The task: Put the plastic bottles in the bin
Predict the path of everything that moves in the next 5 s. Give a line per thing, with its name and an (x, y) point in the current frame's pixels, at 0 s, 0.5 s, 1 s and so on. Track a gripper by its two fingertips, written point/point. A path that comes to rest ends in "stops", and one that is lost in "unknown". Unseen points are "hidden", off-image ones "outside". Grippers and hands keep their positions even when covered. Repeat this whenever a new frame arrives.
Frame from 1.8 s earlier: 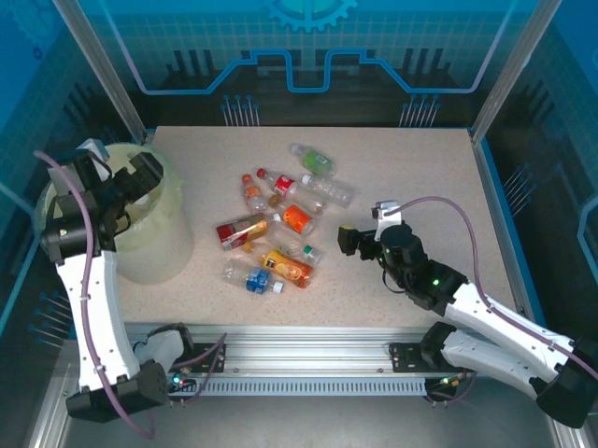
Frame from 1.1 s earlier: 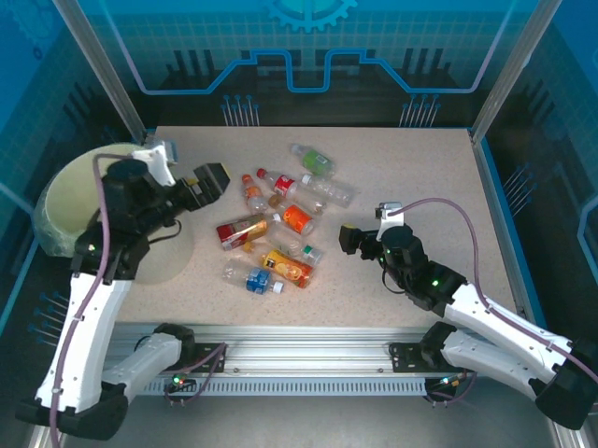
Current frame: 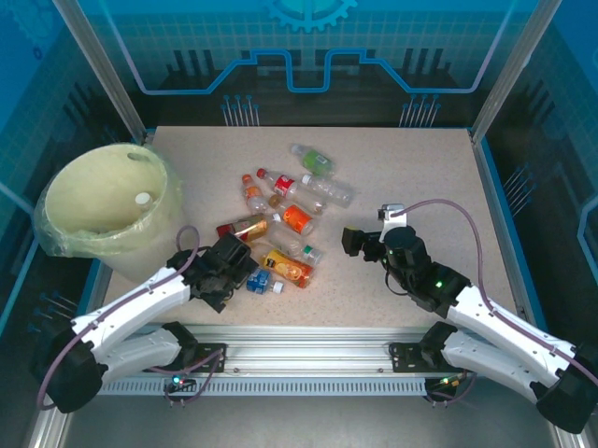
clear bottle with blue label: (252, 278) (252, 281) (248, 286) (248, 271) (254, 212) (214, 151) (134, 138) (102, 163) (113, 181) (125, 191) hidden
robot's left gripper: (226, 297)/(249, 270) (236, 295)/(256, 270) (237, 297)/(252, 280) (241, 277)/(255, 265) (255, 203)/(272, 200) (212, 130)/(233, 126) (105, 133)/(125, 119) (84, 175)/(92, 156) (96, 191)/(97, 160) (94, 187)/(94, 148) (112, 145)/(125, 111)
robot's right gripper: (350, 227)/(383, 225) (350, 227)/(384, 225) (349, 227)/(383, 225) (346, 229)/(379, 225) (331, 234)/(362, 225) (330, 231)/(361, 221) (327, 223)/(359, 213) (334, 223)/(365, 214) (337, 224)/(369, 216) (335, 225)/(367, 217) (329, 235)/(359, 227)

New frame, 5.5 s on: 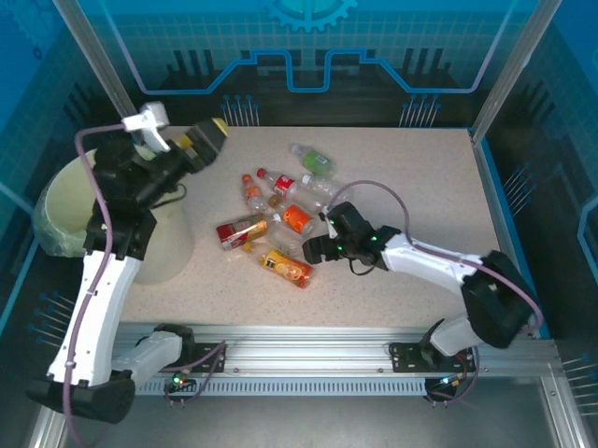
clear bottle with dark green neck label: (294, 245) (294, 245) (292, 242) (297, 239) (300, 237) (304, 234) (295, 223) (277, 208) (259, 193) (193, 157) hidden
robot's left gripper: (202, 134)/(223, 123) (267, 230)/(290, 222) (246, 272)/(268, 249) (256, 267)/(276, 244) (270, 243)/(291, 226) (285, 230)/(311, 218) (293, 224)/(309, 218) (289, 218)/(304, 214) (245, 179)/(266, 179) (168, 132)/(196, 131) (92, 130)/(120, 122)
robot's right gripper: (309, 249)/(335, 242) (297, 258)/(318, 249) (299, 261)/(315, 252) (306, 256)/(316, 250) (316, 252)/(327, 246) (312, 250)/(322, 244) (303, 256)/(311, 249) (301, 262)/(320, 243) (347, 228)/(379, 221) (363, 227)/(395, 227) (345, 234)/(374, 227)

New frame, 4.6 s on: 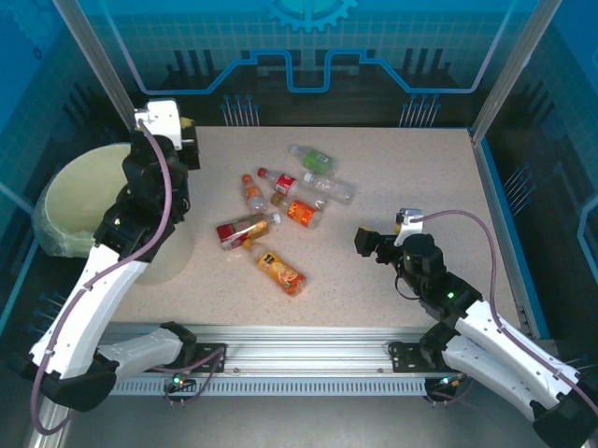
clear bottle with dark green neck label: (180, 149) hidden hidden hidden (122, 216) stops
robot's left gripper: (151, 124)/(179, 122) (84, 140)/(110, 131) (70, 197)/(90, 182) (86, 217)/(105, 199) (87, 217)/(112, 188) (113, 187)/(139, 158) (197, 202)/(225, 182) (237, 254)/(264, 232) (250, 269)/(275, 247) (255, 274)/(275, 259) (262, 262)/(278, 254)
robot's right gripper: (362, 227)/(394, 228) (341, 233)/(370, 225) (333, 230)/(361, 221) (331, 228)/(359, 221) (333, 226)/(361, 221) (326, 230)/(354, 225) (325, 230)/(354, 226) (317, 243)/(342, 230) (312, 249)/(336, 233) stops

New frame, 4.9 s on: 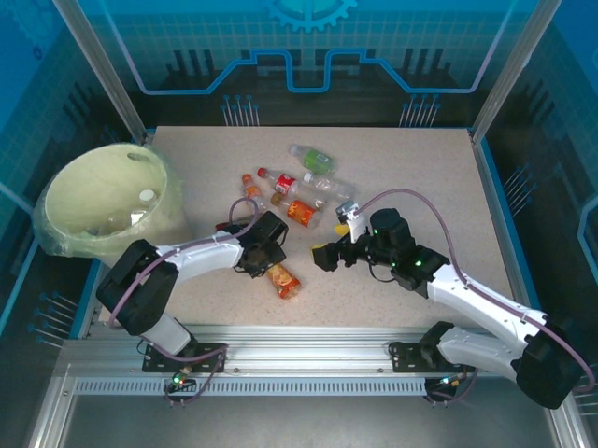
orange juice bottle with yellow cap: (275, 269) (273, 244) (247, 199) (178, 150) (109, 153) (112, 174) (127, 191) (132, 192) (134, 191) (135, 190) hidden
robot's left gripper: (260, 267)/(276, 257) (265, 238)/(281, 232) (243, 187)/(261, 186) (170, 133)/(194, 132) (70, 143)/(94, 132) (91, 170)/(111, 159) (113, 194)/(138, 178) (104, 192)/(134, 167) (106, 171)/(135, 145) (176, 152)/(205, 141) (184, 153)/(212, 145)
robot's right gripper: (312, 248)/(334, 230) (307, 253)/(327, 231) (304, 255)/(324, 233) (305, 252)/(325, 230) (304, 250)/(325, 228) (305, 250)/(326, 229) (304, 251)/(325, 230) (305, 245)/(328, 226) (321, 223)/(351, 215) (333, 206)/(359, 193) (337, 197)/(355, 180)

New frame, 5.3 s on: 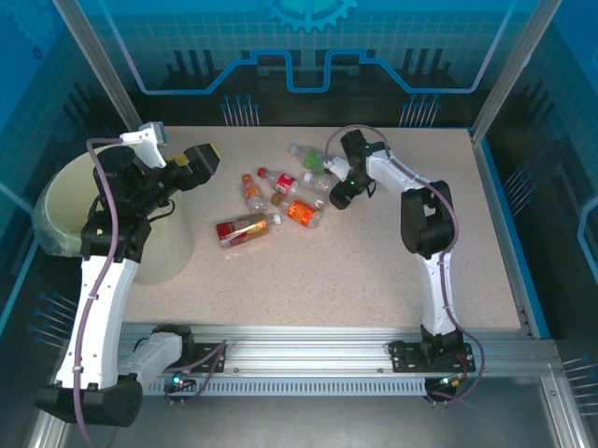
unlabelled clear bottle with white cap: (330, 187) (332, 186) (326, 190) (302, 198) (291, 197) (288, 198) (272, 193) (234, 174) (177, 155) (120, 147) (102, 171)
robot's left gripper: (185, 156)/(213, 148) (192, 159)/(219, 150) (221, 173)/(244, 164) (263, 195)/(285, 189) (282, 193)/(300, 189) (287, 190)/(298, 189) (273, 187)/(286, 186) (227, 161)/(246, 161) (149, 134)/(174, 130) (89, 138)/(113, 127) (87, 168)/(100, 152)
robot's right gripper: (338, 203)/(353, 188) (341, 207)/(352, 196) (343, 211)/(359, 204) (301, 226)/(313, 225) (287, 225)/(296, 224) (287, 224)/(296, 223) (301, 221)/(326, 212) (330, 209)/(362, 201) (338, 212)/(371, 204) stops

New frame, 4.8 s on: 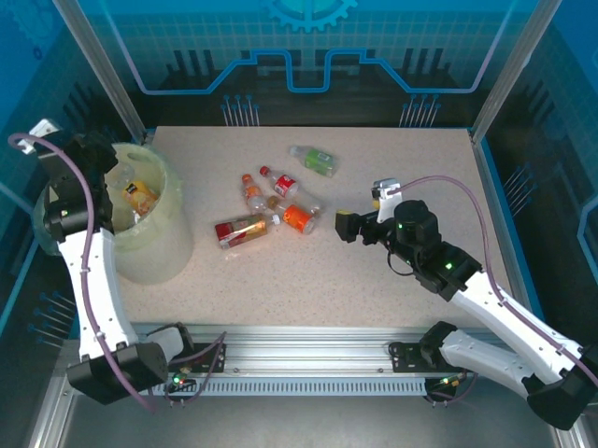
unlabelled clear bottle with white cap: (103, 161) (101, 186) (105, 215) hidden (106, 220) stops
bottle with red and gold label: (245, 230) (245, 230) (245, 230) (245, 230) (245, 230) (245, 232) (246, 234) (248, 238) (252, 234) (258, 211) (264, 192)
robot's left gripper: (75, 157)/(92, 141) (92, 176)/(106, 150) (90, 170)/(107, 136) (154, 126)/(188, 109) (259, 157)/(290, 178) (254, 199)/(275, 225) (240, 214)/(259, 237) (245, 233)/(259, 250) (249, 230)/(260, 243) (256, 203)/(270, 216) (262, 181)/(278, 192)
robot's right gripper: (340, 212)/(373, 203) (344, 215)/(376, 206) (347, 214)/(380, 207) (351, 212)/(385, 208) (350, 213)/(383, 210) (350, 214)/(384, 211) (353, 216)/(387, 213) (359, 216)/(393, 214) (356, 222)/(389, 216) (346, 225)/(377, 217) (334, 225)/(364, 215)

